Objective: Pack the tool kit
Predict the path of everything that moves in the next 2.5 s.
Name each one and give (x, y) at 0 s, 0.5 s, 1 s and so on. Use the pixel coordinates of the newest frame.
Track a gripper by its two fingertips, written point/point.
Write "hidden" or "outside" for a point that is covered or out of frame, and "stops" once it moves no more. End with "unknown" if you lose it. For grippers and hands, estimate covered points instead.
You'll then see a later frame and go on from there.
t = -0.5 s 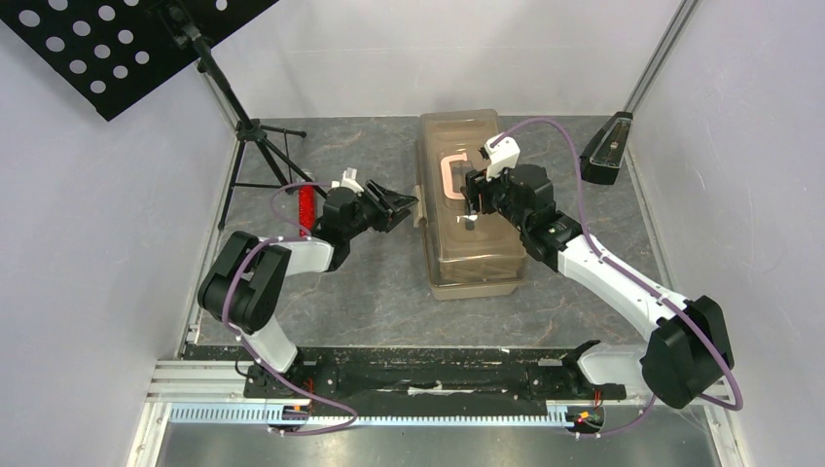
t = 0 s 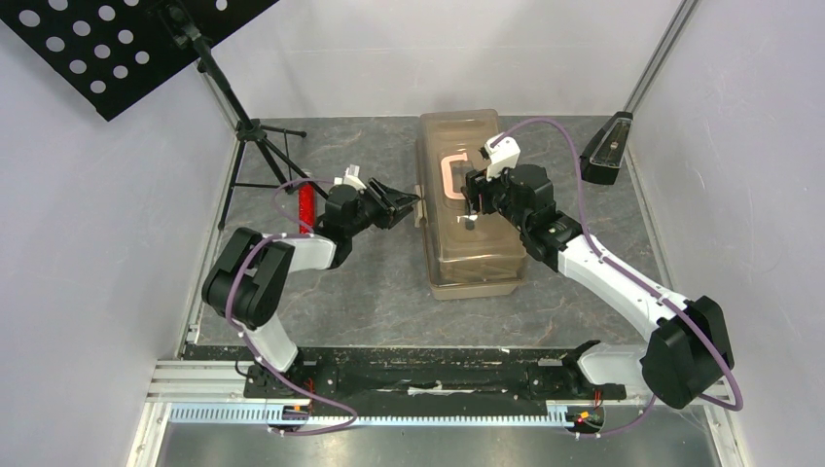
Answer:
robot's left gripper: (414, 207)/(419, 199) (420, 204)/(423, 196) (409, 212)/(416, 197) (316, 184)/(345, 171) (217, 235)/(252, 215) (210, 263)/(241, 238)
robot's right gripper: (464, 188)/(485, 178) (461, 189)/(482, 179) (463, 196)/(489, 183) (531, 198)/(576, 191) (572, 224)/(619, 230) (589, 228)/(635, 242)

